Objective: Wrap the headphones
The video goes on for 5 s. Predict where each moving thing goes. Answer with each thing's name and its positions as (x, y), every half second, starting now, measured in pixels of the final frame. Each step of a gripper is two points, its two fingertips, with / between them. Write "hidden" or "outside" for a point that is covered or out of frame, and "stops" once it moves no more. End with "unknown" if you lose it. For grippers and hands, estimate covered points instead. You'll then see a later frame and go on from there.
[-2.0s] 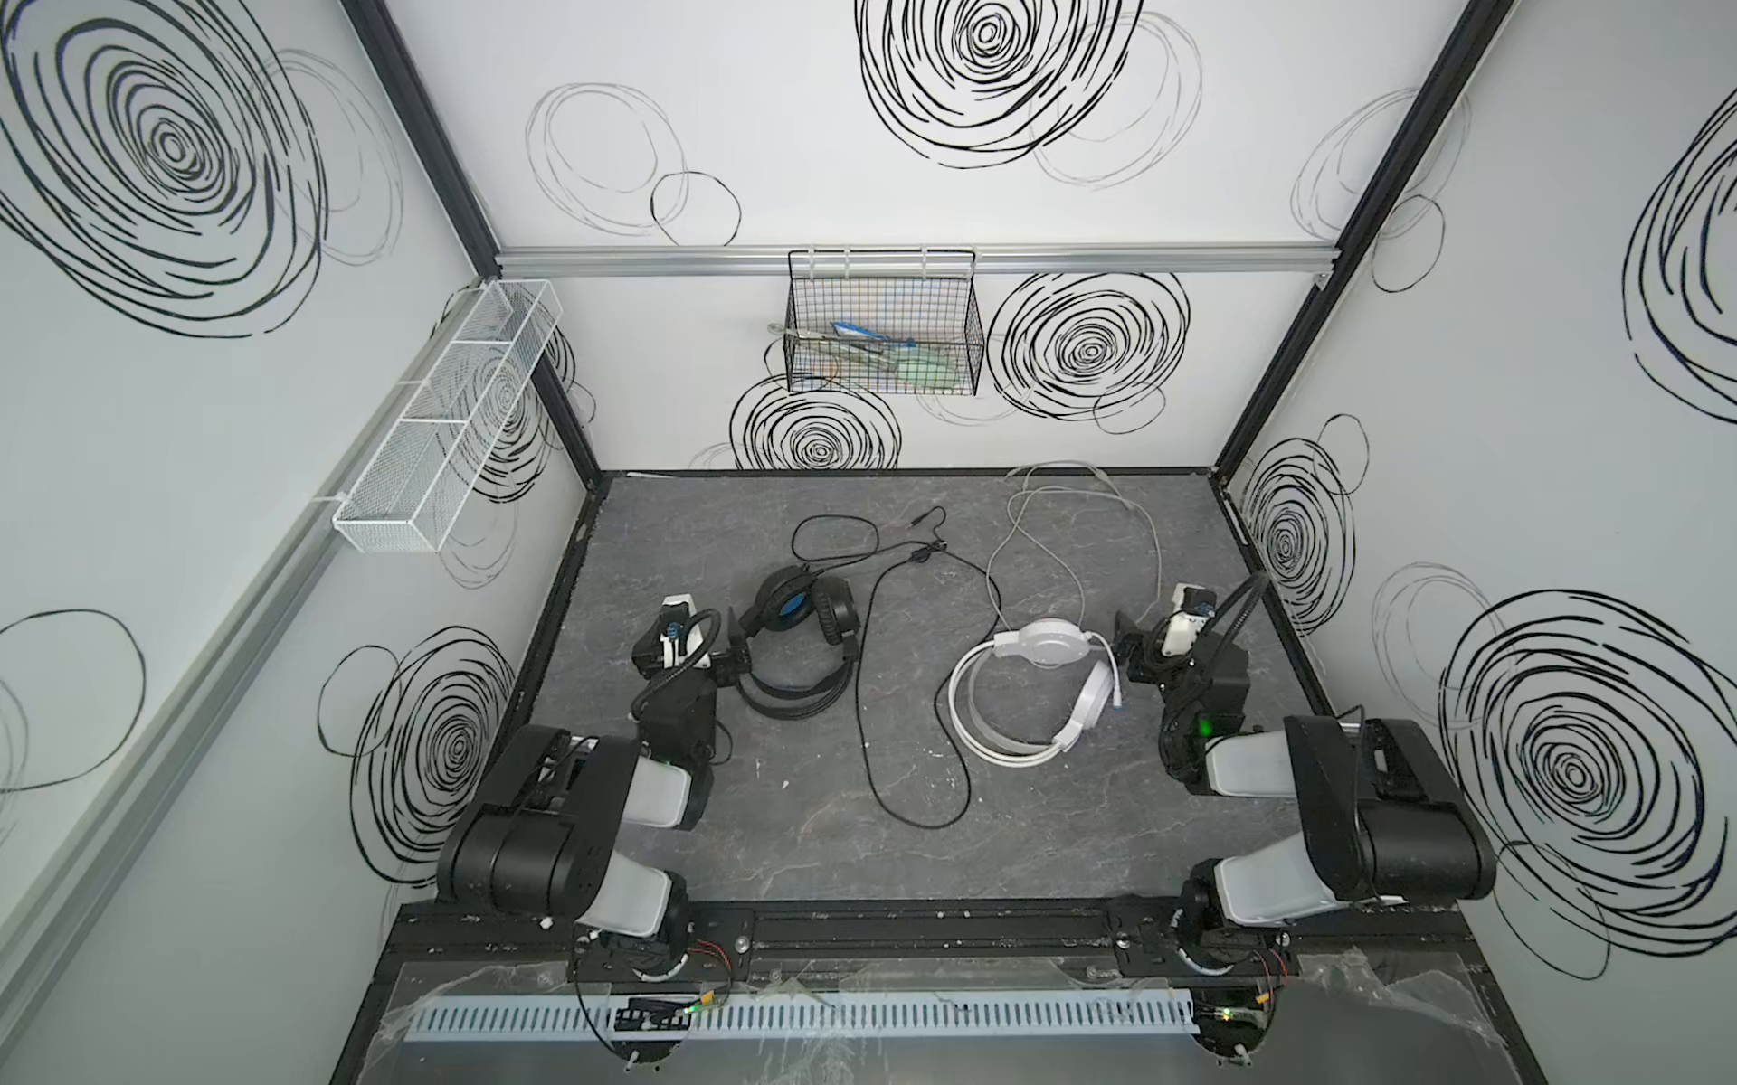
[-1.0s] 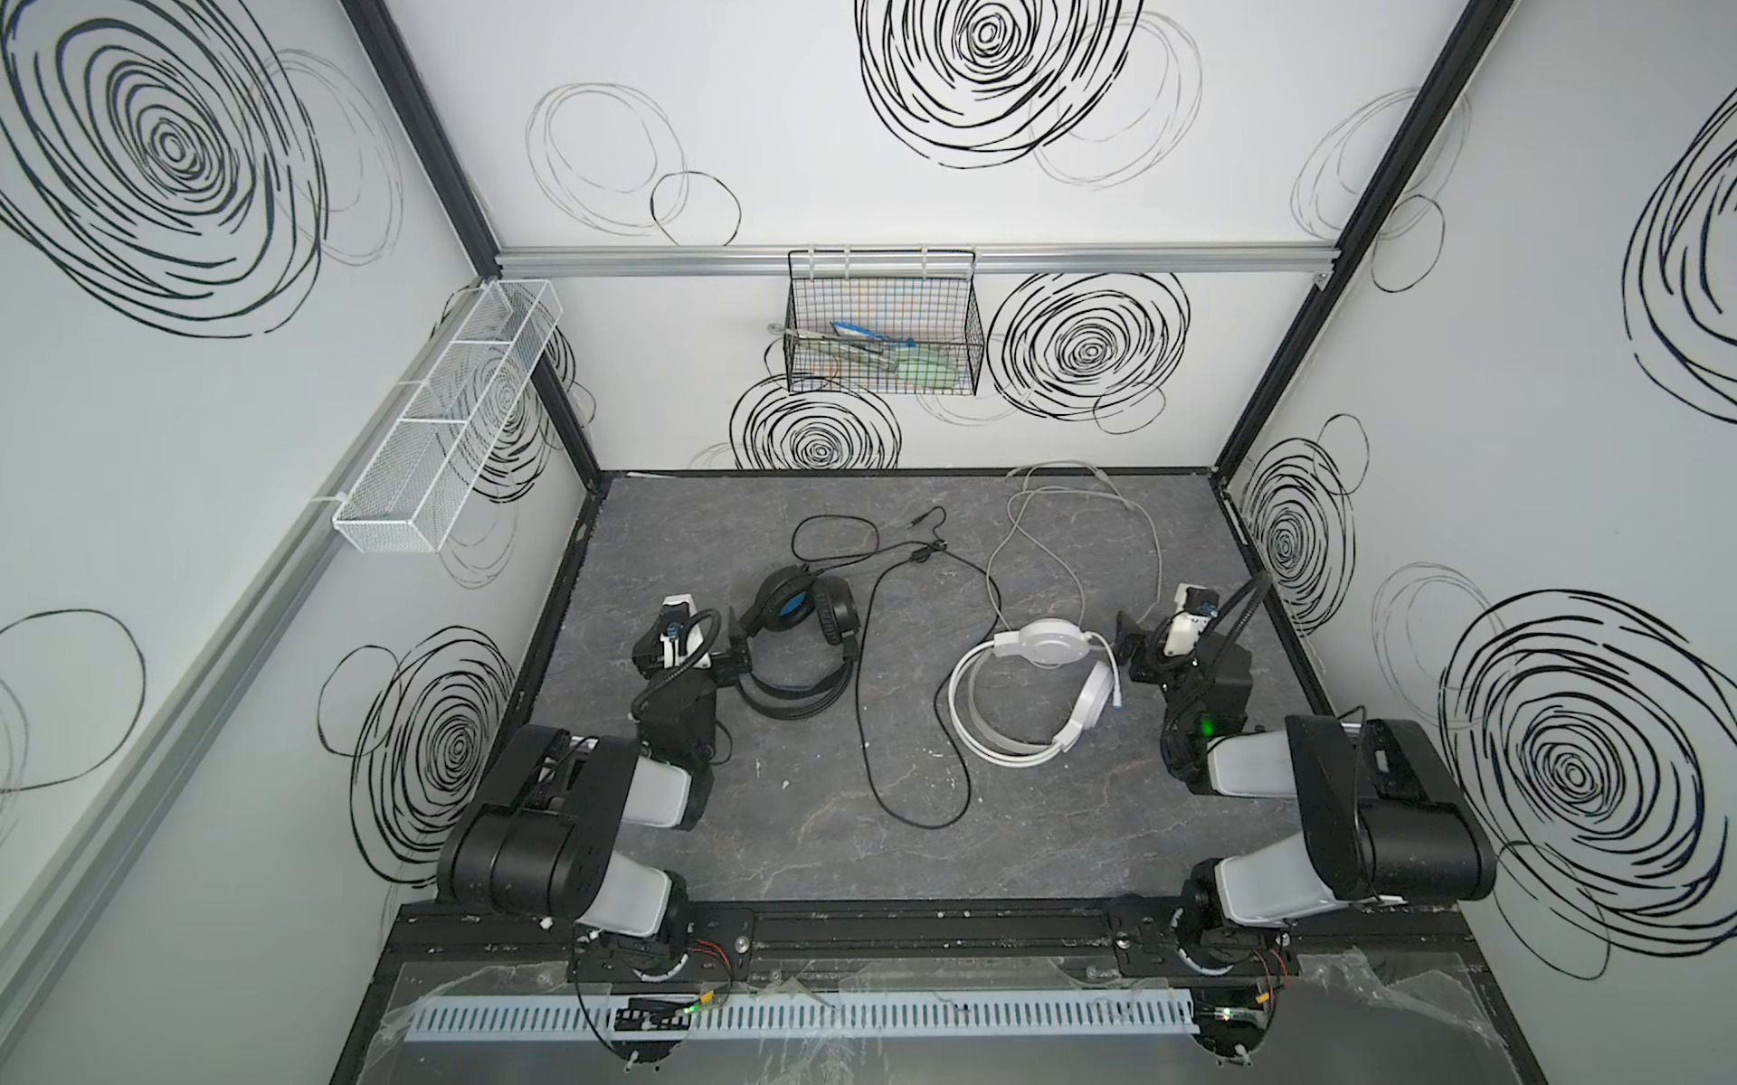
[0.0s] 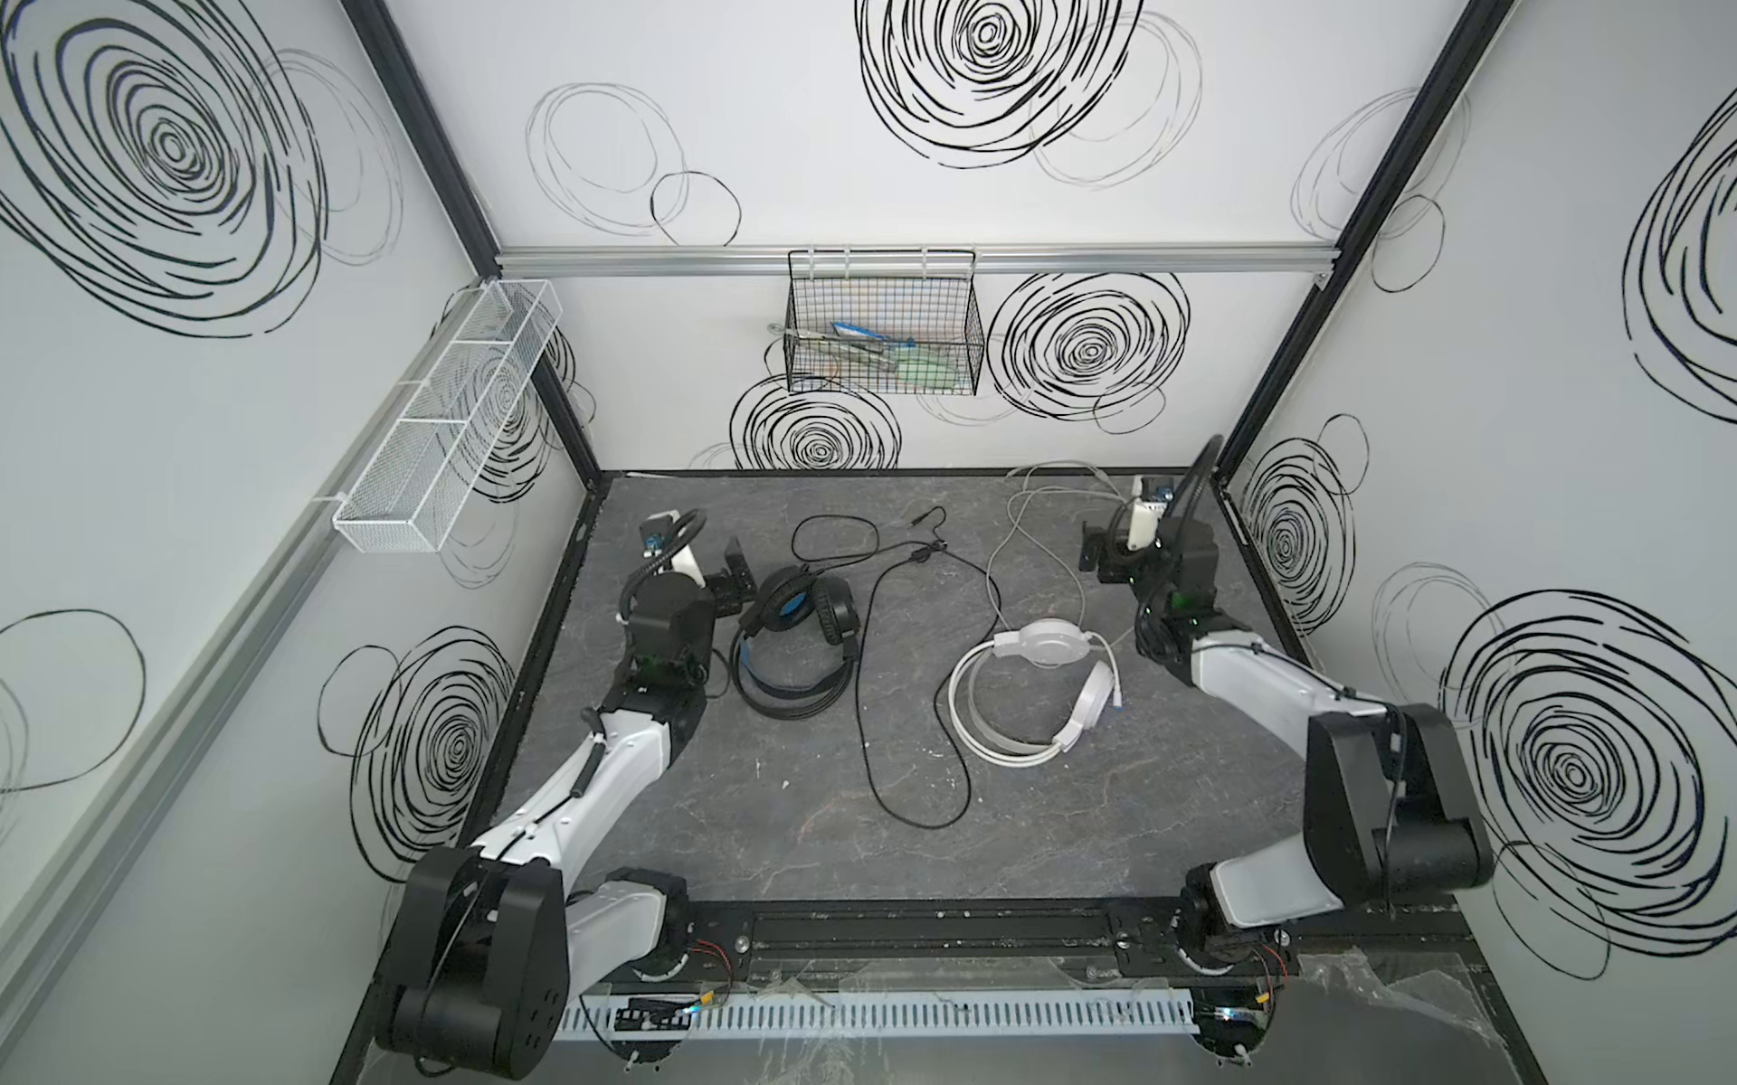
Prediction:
black and blue wired headphones: (798, 640) (798, 640) (798, 640) (799, 640) (803, 638) (806, 631) (782, 616) (776, 613) (780, 613) (774, 550) (831, 525)
robot's left gripper: (669, 557)/(736, 543) (723, 658)/(782, 634) (712, 713)/(764, 676) (724, 707)/(774, 668) (750, 701)/(788, 670) (747, 665)/(749, 664) (681, 648)/(738, 635) (694, 684)/(750, 657) (711, 667)/(723, 660) (686, 583)/(688, 582) (734, 484)/(737, 485)
robot's right gripper: (1085, 523)/(1152, 523) (965, 492)/(1022, 492) (931, 540)/(985, 534) (950, 586)/(1003, 571) (943, 585)/(994, 565) (947, 537)/(1002, 514) (953, 536)/(1008, 511) (943, 537)/(997, 510) (946, 536)/(1000, 510) (964, 551)/(1015, 520) (943, 597)/(984, 556)

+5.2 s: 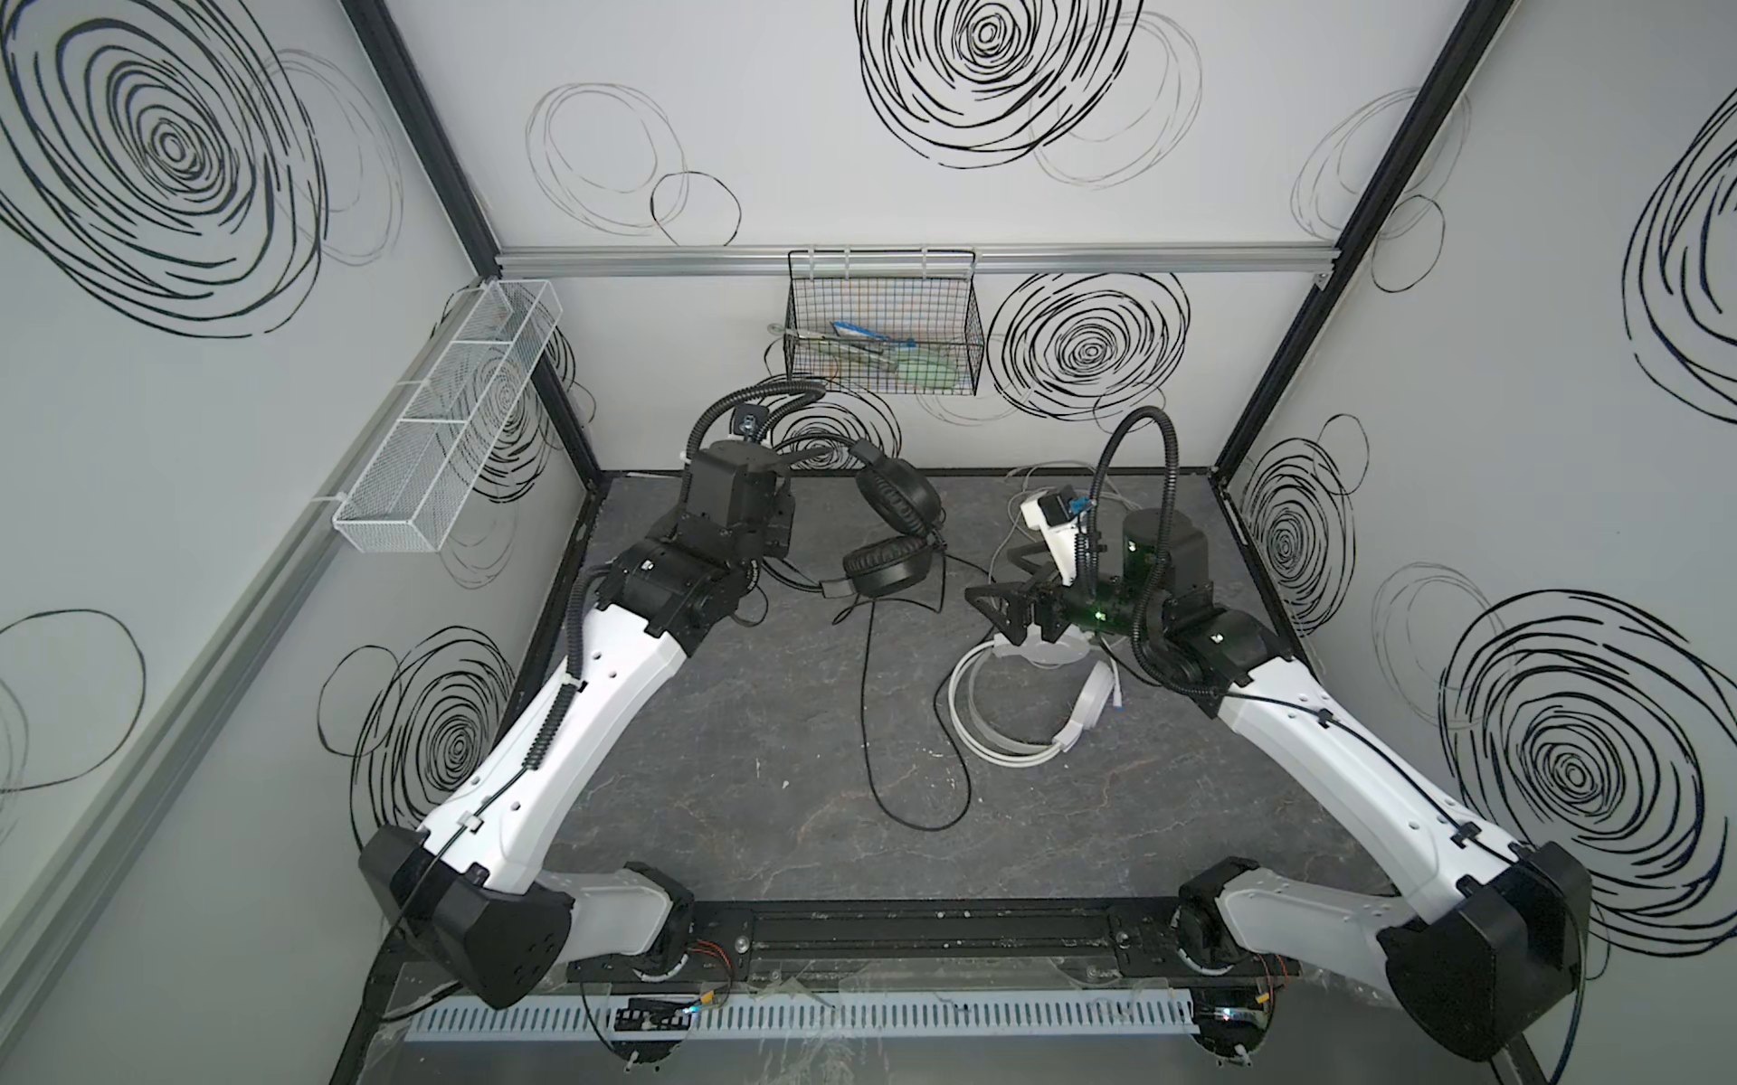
black and blue wired headphones: (866, 524) (883, 486) (887, 443) (883, 400) (879, 360) (863, 327) (824, 339) (782, 462) (821, 577) (899, 658) (959, 725)
robot's left gripper: (749, 488)/(753, 489) (765, 443)/(769, 443) (756, 402)/(761, 402) (737, 369)/(741, 369) (731, 359)/(735, 359) (742, 340)/(746, 339) (704, 346)/(708, 344) (667, 497)/(671, 496) (695, 579)/(699, 579) (799, 594)/(802, 595) (884, 646)/(887, 649)
robot's right gripper: (964, 595)/(1005, 557) (956, 605)/(988, 566) (944, 578)/(974, 539) (939, 560)/(965, 527) (937, 557)/(960, 527) (923, 585)/(943, 564) (940, 598)/(944, 594) (1053, 476)/(1056, 475) (967, 425)/(970, 422) (913, 446)/(916, 443) (938, 452)/(941, 450)

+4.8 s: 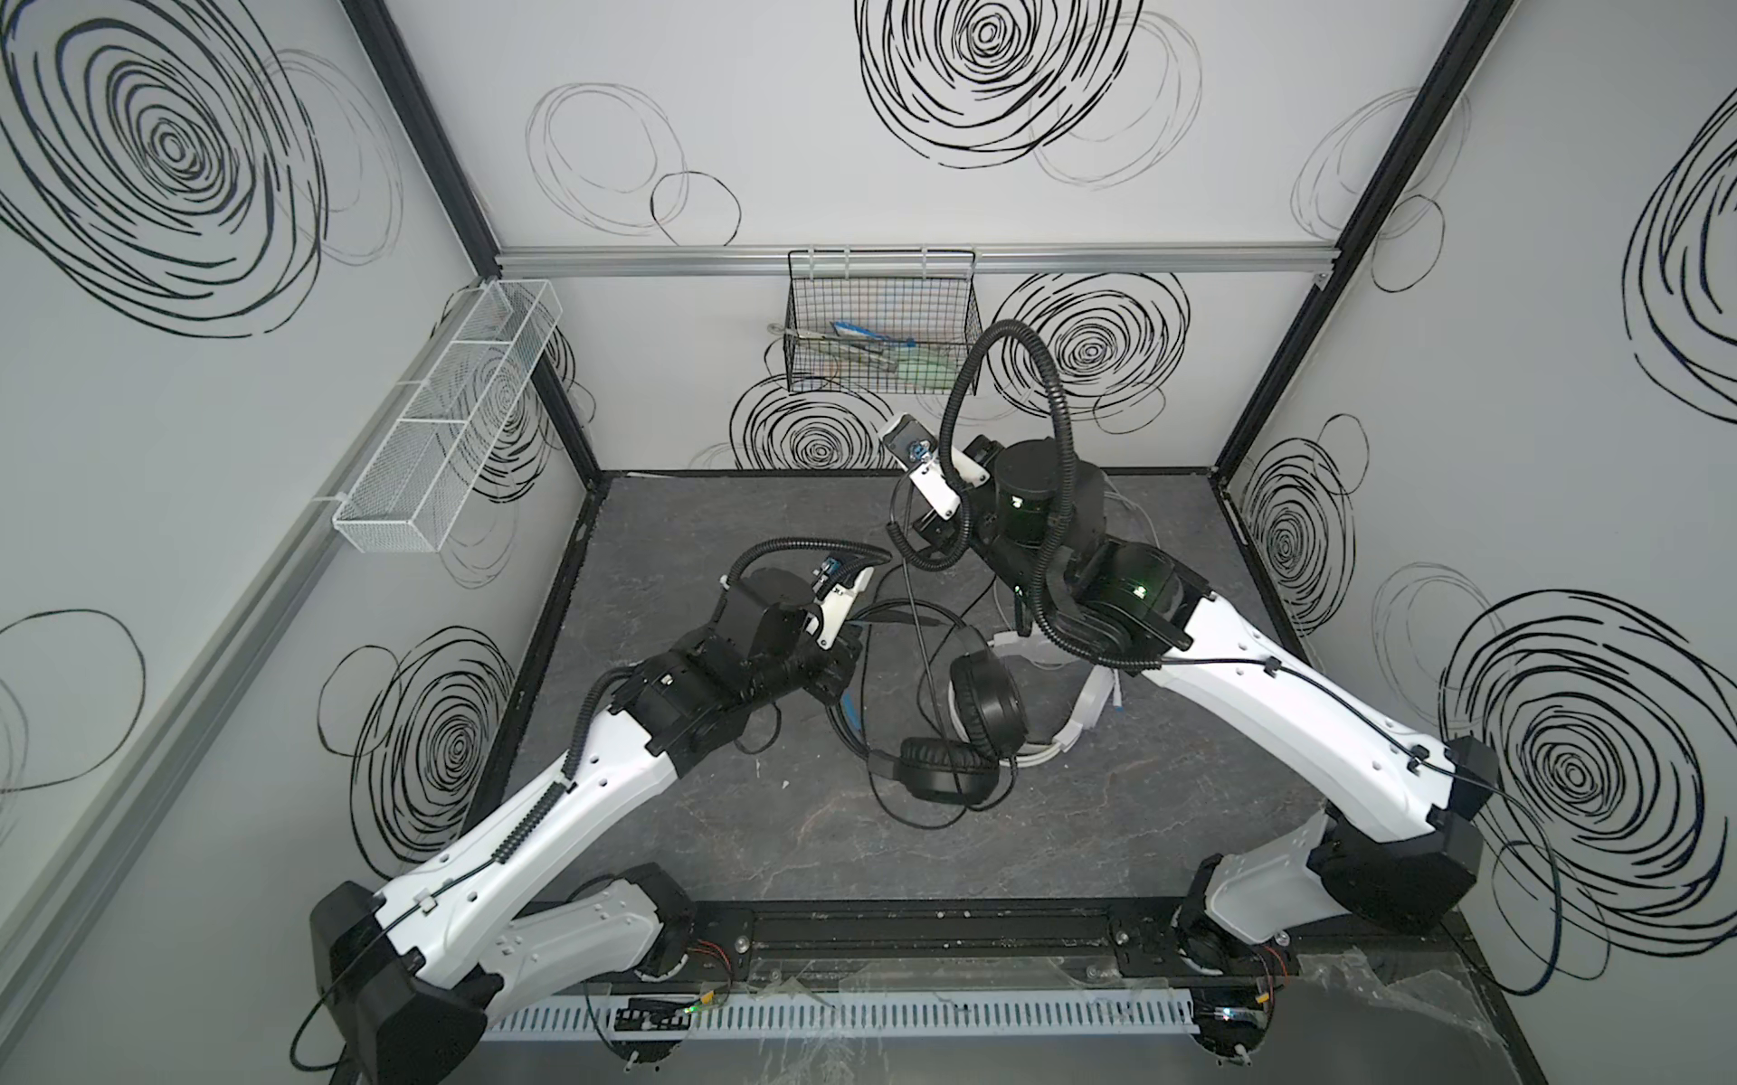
black and blue wired headphones: (936, 716) (985, 735) (1017, 746) (1014, 718) (975, 662) (932, 600) (902, 534) (911, 485) (929, 466) (921, 510) (916, 621)
robot's left gripper: (856, 629)/(859, 631) (908, 650)/(911, 653) (944, 629)/(946, 631) (960, 601)/(962, 604) (932, 544)/(933, 546) (903, 490)/(904, 491) (883, 455)/(884, 456) (861, 432)/(862, 432) (864, 437)/(866, 437) (845, 516)/(847, 515) (812, 652)/(815, 651)
robot's right gripper: (921, 451)/(924, 448) (948, 449)/(951, 447) (952, 447)/(960, 441) (955, 446)/(968, 438) (943, 472)/(963, 458) (927, 502)/(947, 484) (915, 530)/(934, 511) (910, 538)/(918, 528) (918, 532)/(919, 530) (963, 530)/(983, 518) (1008, 514)/(1041, 505)

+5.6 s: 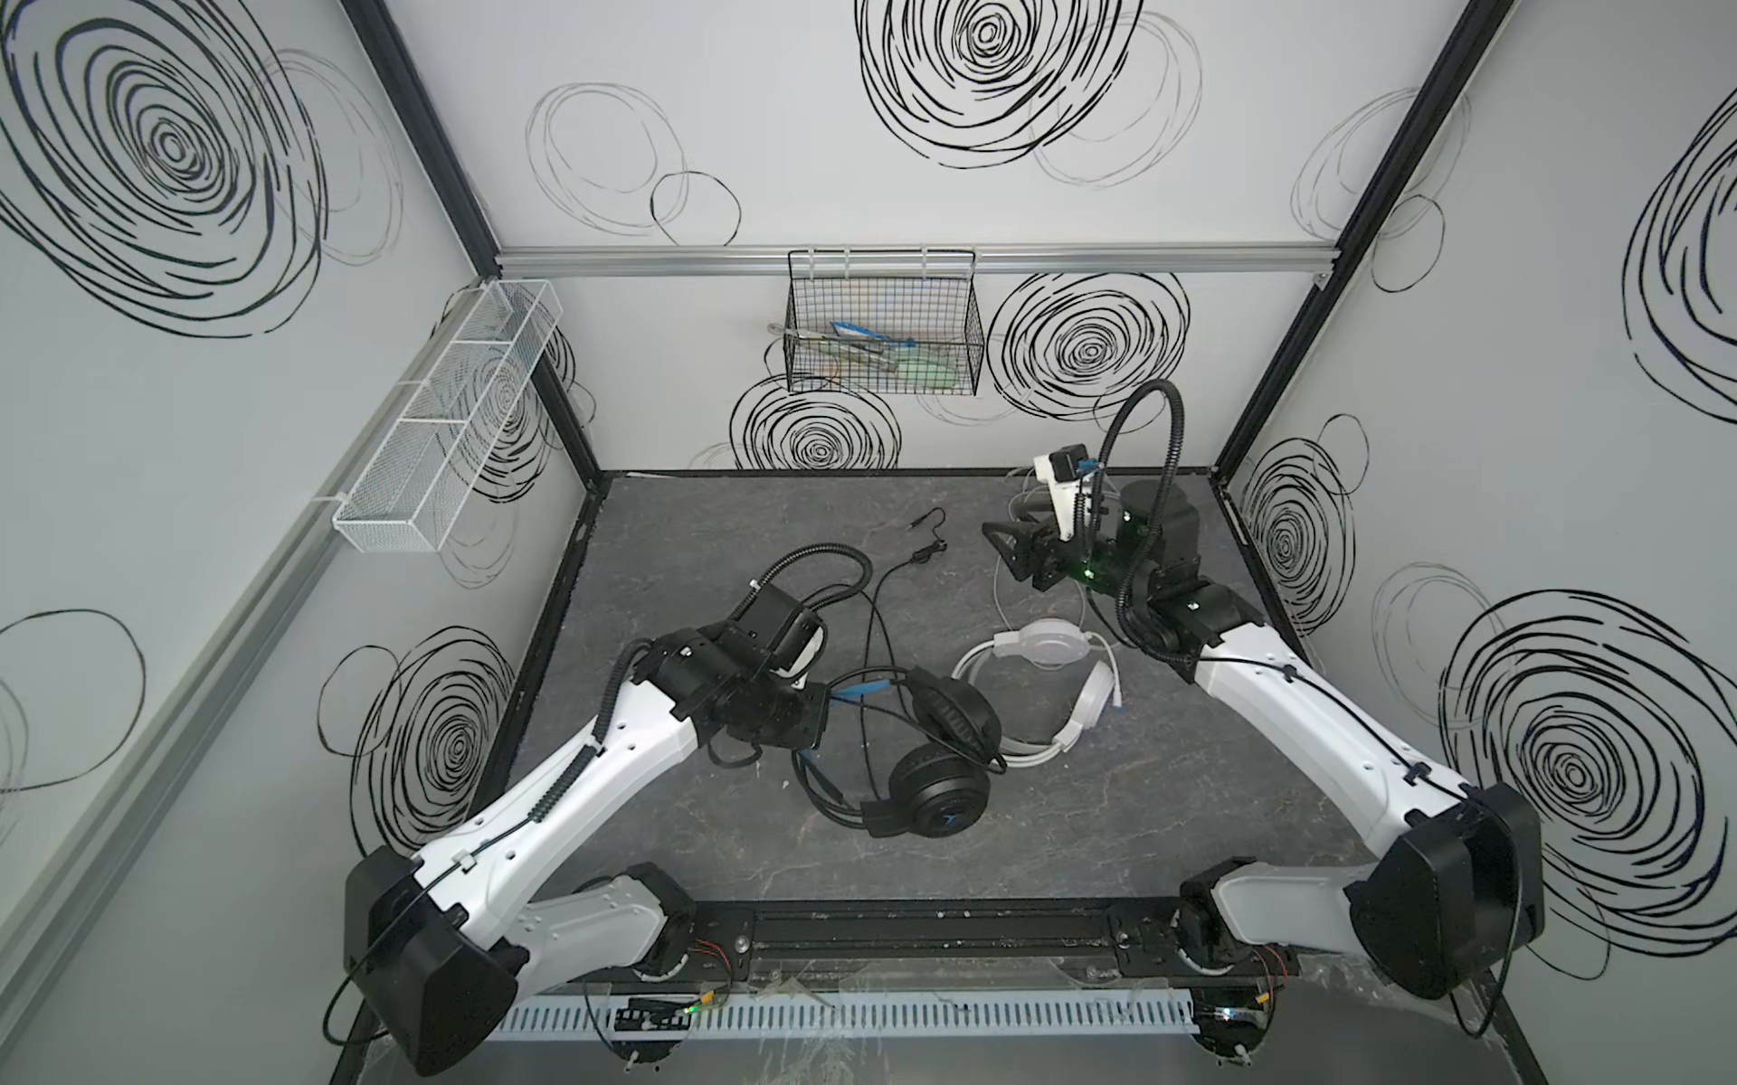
black and blue wired headphones: (909, 754) (942, 757) (999, 754) (1019, 752) (1040, 730) (1061, 703) (1080, 686) (1084, 686) (1085, 686) (1050, 722) (1004, 732)
robot's left gripper: (813, 727)/(816, 728) (850, 682)/(853, 684) (903, 647)/(905, 650) (931, 647)/(934, 649) (954, 637)/(956, 639) (966, 613)/(969, 614) (988, 601)/(990, 602) (994, 603)/(996, 604) (997, 604)/(999, 605) (960, 651)/(962, 652) (903, 669)/(906, 670)
robot's right gripper: (982, 528)/(1013, 510) (958, 549)/(987, 522) (962, 557)/(993, 523) (928, 627)/(943, 583) (906, 638)/(911, 593) (902, 647)/(901, 600) (900, 631)/(902, 587) (886, 596)/(890, 569) (903, 564)/(903, 562) (965, 506)/(967, 505) (1013, 430)/(1015, 429)

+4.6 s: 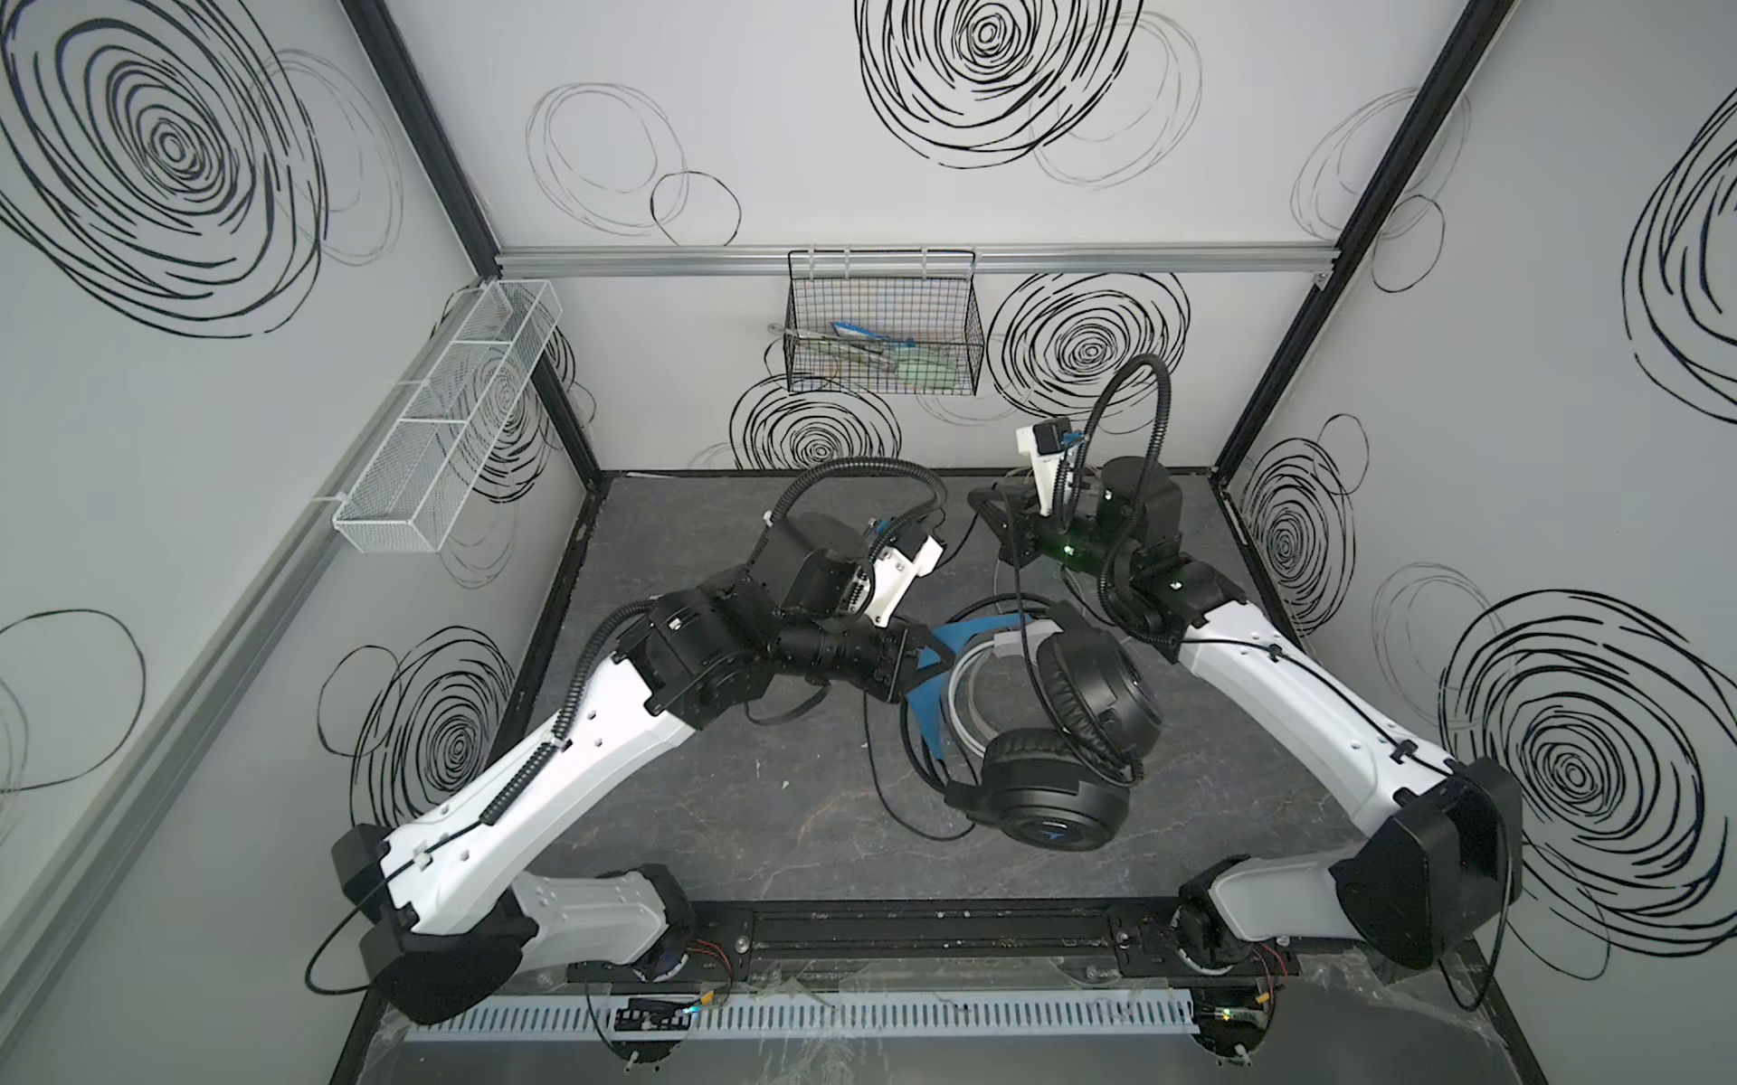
black and blue wired headphones: (1045, 727) (1001, 732) (977, 730) (980, 720) (982, 711) (1005, 703) (1012, 675) (1033, 597) (1038, 522) (1021, 457) (965, 420)
robot's left gripper: (949, 660)/(952, 661) (899, 666)/(902, 667) (880, 659)/(883, 661) (874, 651)/(877, 653) (877, 638)/(880, 640) (903, 622)/(906, 624) (905, 583)/(908, 585) (911, 498)/(914, 499) (893, 444)/(897, 445) (886, 402)/(890, 402) (826, 388)/(830, 388)
robot's right gripper: (972, 496)/(974, 495) (1016, 428)/(1018, 427) (1003, 425)/(1006, 424) (1001, 421)/(1004, 420) (1004, 441)/(1007, 440) (979, 447)/(982, 446) (958, 457)/(963, 454) (931, 471)/(941, 462) (917, 509)/(925, 502) (903, 549)/(905, 547) (909, 556)/(910, 555)

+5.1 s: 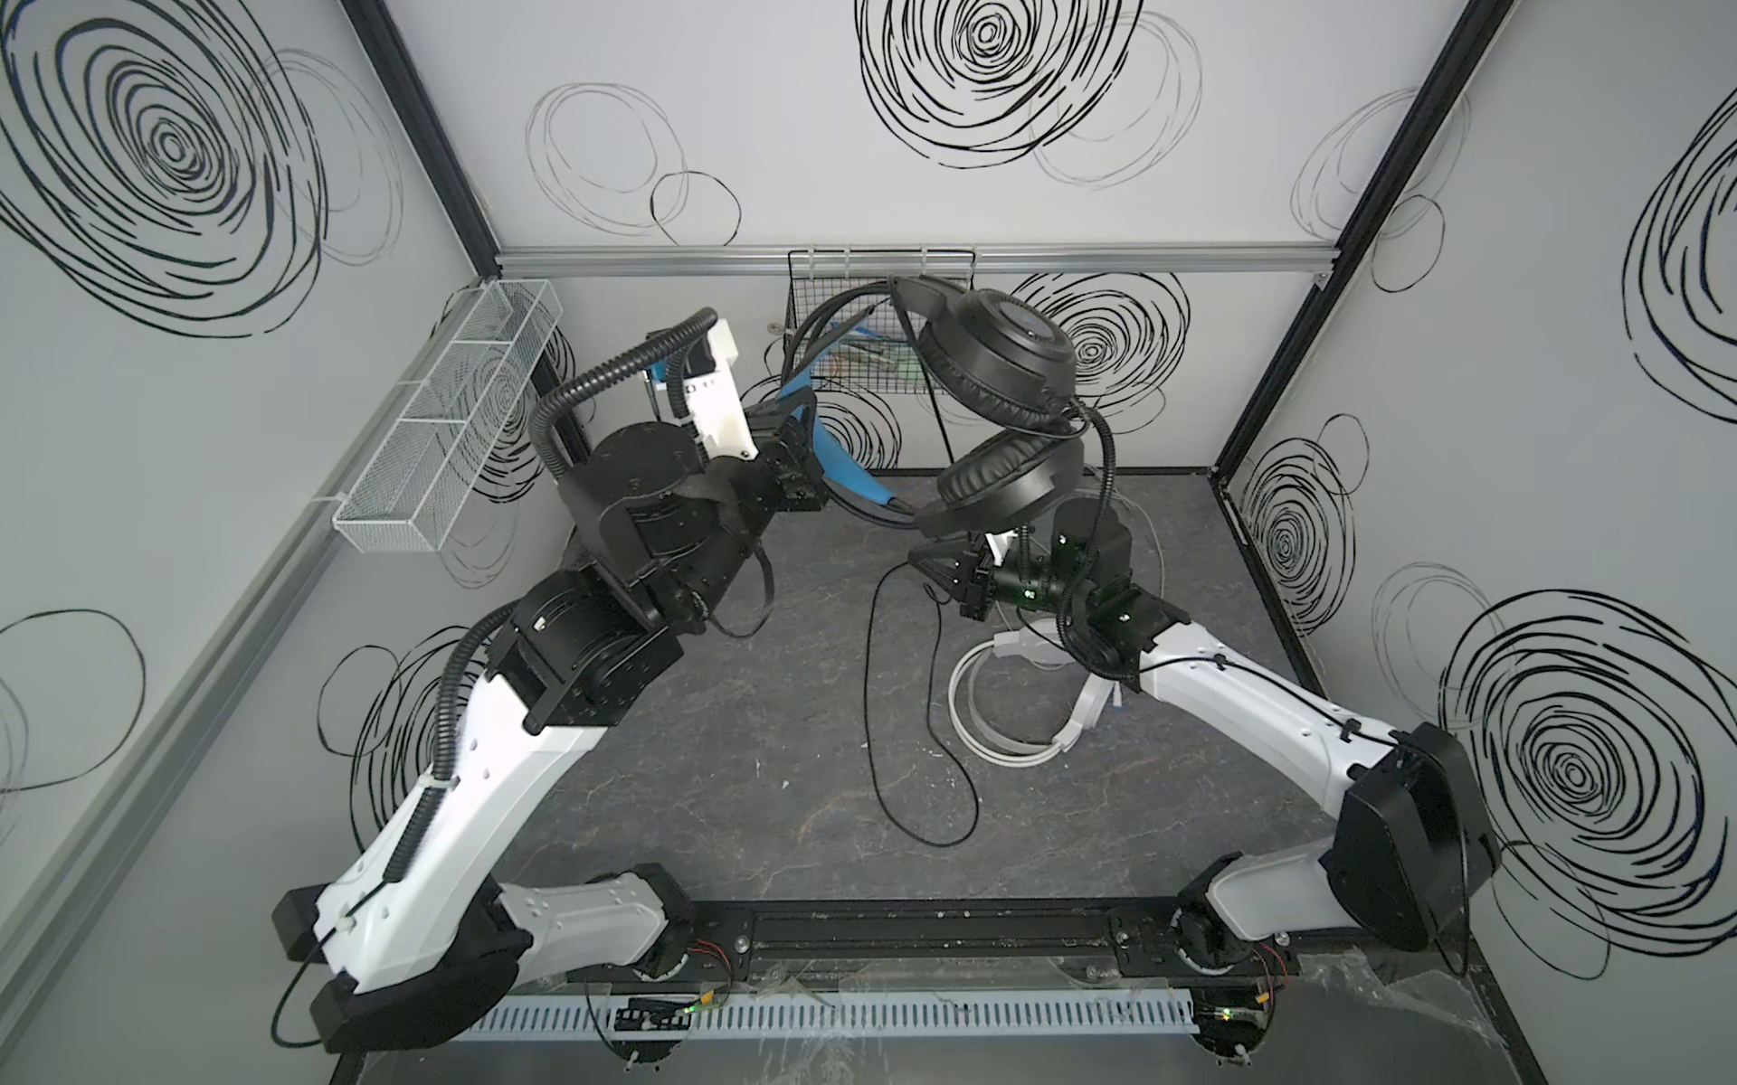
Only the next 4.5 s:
black and blue wired headphones: (950, 410) (921, 397) (891, 385) (878, 383) (877, 389) (886, 441) (888, 486) (884, 519) (880, 552) (877, 561)
robot's left gripper: (805, 393)/(809, 393) (770, 380)/(774, 379) (745, 385)/(748, 383) (748, 423)/(752, 421) (766, 432)/(768, 430) (756, 447)/(759, 446) (769, 464)/(772, 464) (751, 489)/(754, 490) (764, 515)/(767, 517) (762, 522)/(765, 523)
robot's right gripper: (910, 556)/(912, 555) (901, 566)/(903, 564) (898, 602)/(899, 600) (885, 636)/(886, 633) (878, 640)/(880, 637) (874, 656)/(875, 652) (886, 622)/(888, 618) (907, 596)/(910, 590) (917, 560)/(921, 552) (862, 595)/(865, 586)

